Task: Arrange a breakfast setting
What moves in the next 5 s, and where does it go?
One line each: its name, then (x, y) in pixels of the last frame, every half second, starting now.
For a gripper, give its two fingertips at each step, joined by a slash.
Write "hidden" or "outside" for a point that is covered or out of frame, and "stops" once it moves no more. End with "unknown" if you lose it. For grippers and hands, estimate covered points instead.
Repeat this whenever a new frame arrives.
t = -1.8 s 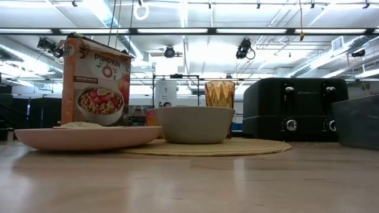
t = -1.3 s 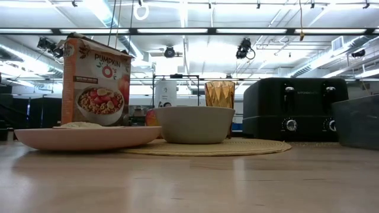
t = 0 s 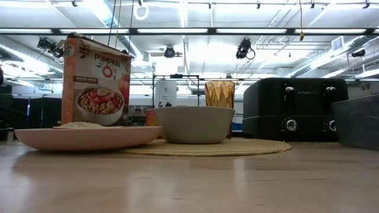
fork with pink handle: hidden hidden hidden hidden hidden hidden hidden hidden (269, 17) (274, 109) (264, 130)
robot's right gripper: outside outside outside outside outside outside outside outside (252, 14)/(255, 18) (262, 105)/(265, 107) (254, 127)/(257, 129)

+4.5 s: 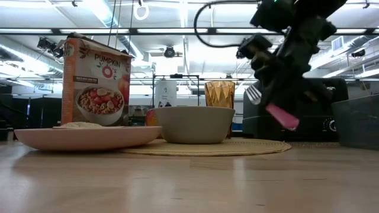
fork with pink handle: (274, 109) (264, 130) (263, 135) (262, 139) (260, 139) (259, 139) (259, 140) (263, 140) stops
robot's right gripper: (262, 105)/(265, 107) (254, 127)/(257, 129) (254, 140)/(257, 141) (251, 139)/(256, 142) (249, 134)/(257, 138) (246, 123)/(252, 126) (242, 127)/(247, 130) (245, 137)/(248, 139) (253, 102)/(254, 104) outside outside

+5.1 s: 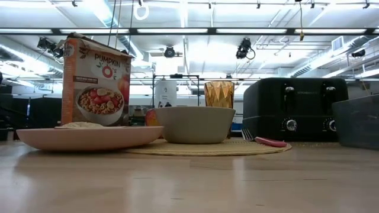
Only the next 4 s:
robot's left gripper: outside (135, 5)/(134, 3) (103, 33)/(101, 31) (99, 53)/(98, 51) (100, 51)/(99, 49) stops
robot's right gripper: outside outside (304, 9)/(302, 11) (300, 44)/(299, 45) stops

